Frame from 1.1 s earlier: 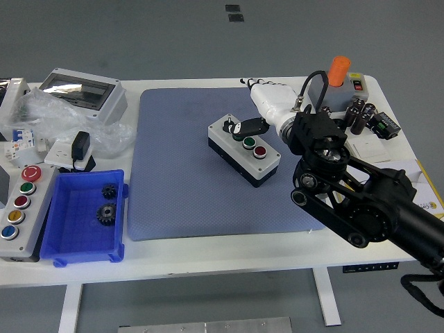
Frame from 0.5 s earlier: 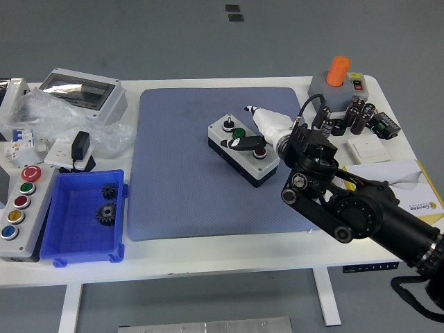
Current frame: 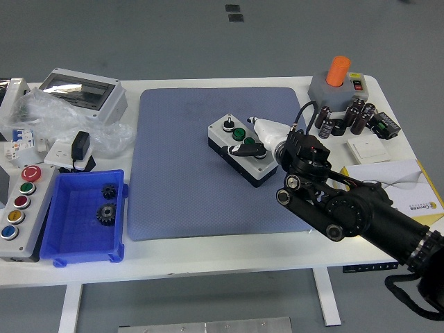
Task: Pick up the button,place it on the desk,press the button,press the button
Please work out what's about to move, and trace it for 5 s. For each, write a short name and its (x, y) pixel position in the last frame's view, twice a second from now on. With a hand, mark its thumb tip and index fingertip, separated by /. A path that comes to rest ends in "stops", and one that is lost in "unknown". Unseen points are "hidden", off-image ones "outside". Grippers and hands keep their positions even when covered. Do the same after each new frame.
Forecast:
grey four-button control box: (244, 151) (241, 152) (237, 154) (237, 153) (227, 146) (213, 145) (208, 158) (214, 161) (222, 160) (228, 159) (228, 159)
white five-fingered robot hand: (222, 150)/(248, 120) (217, 158)/(242, 125) (227, 171)/(239, 128) (231, 170)/(239, 128) (227, 165)/(228, 121) (219, 167)/(209, 120) (218, 179)/(200, 136) (224, 180)/(205, 139) (230, 176)/(212, 134) (238, 172)/(217, 130) (250, 170)/(222, 129)

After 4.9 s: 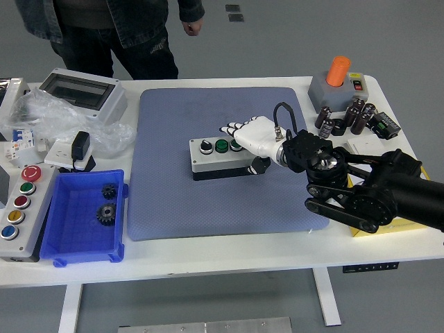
white five-fingered robot hand: (248, 170)/(220, 129) (258, 172)/(229, 130) (259, 175)/(232, 132) (270, 165)/(249, 118) (283, 150)/(269, 107) (270, 159)/(256, 136) (268, 169)/(253, 148) (271, 158)/(254, 140) (282, 102)/(270, 72) (373, 51)/(369, 17) outside
human hand on the left: outside outside outside (108, 50)/(103, 53) (95, 41)/(91, 44) (108, 36)/(104, 40) outside outside outside outside outside
human hand on the right: (189, 33)/(194, 35) (176, 74)/(181, 80) (216, 70)/(223, 75) (228, 67)/(232, 71) (224, 72)/(229, 77) (214, 71)/(220, 78) (66, 68)/(61, 76) outside outside outside outside

